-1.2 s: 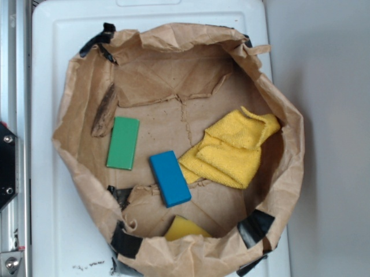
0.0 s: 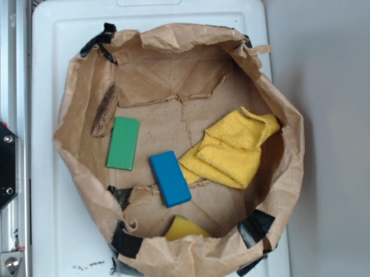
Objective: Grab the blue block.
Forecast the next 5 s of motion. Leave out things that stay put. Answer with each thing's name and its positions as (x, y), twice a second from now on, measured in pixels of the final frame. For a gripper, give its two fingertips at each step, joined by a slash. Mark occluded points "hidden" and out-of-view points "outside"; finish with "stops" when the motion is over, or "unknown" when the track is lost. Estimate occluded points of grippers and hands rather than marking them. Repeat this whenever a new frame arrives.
black robot gripper: outside outside (9, 173)/(87, 81) (87, 204)/(163, 115) (130, 200)/(198, 121) (153, 183)/(212, 114) (136, 184)/(195, 115) (75, 207)/(144, 124) (98, 186)/(162, 106) (136, 159)/(191, 90) (142, 182)/(196, 120)

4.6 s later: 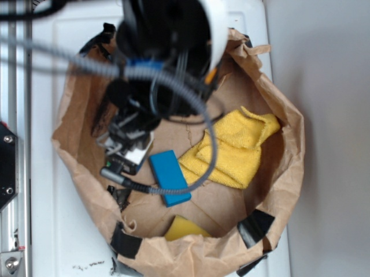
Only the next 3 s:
black robot gripper: (140, 156)/(194, 89) (143, 189)/(197, 128) (147, 196)/(200, 138) (148, 203)/(199, 149) (150, 199)/(196, 160) (148, 190)/(189, 168) (139, 184)/(176, 165)

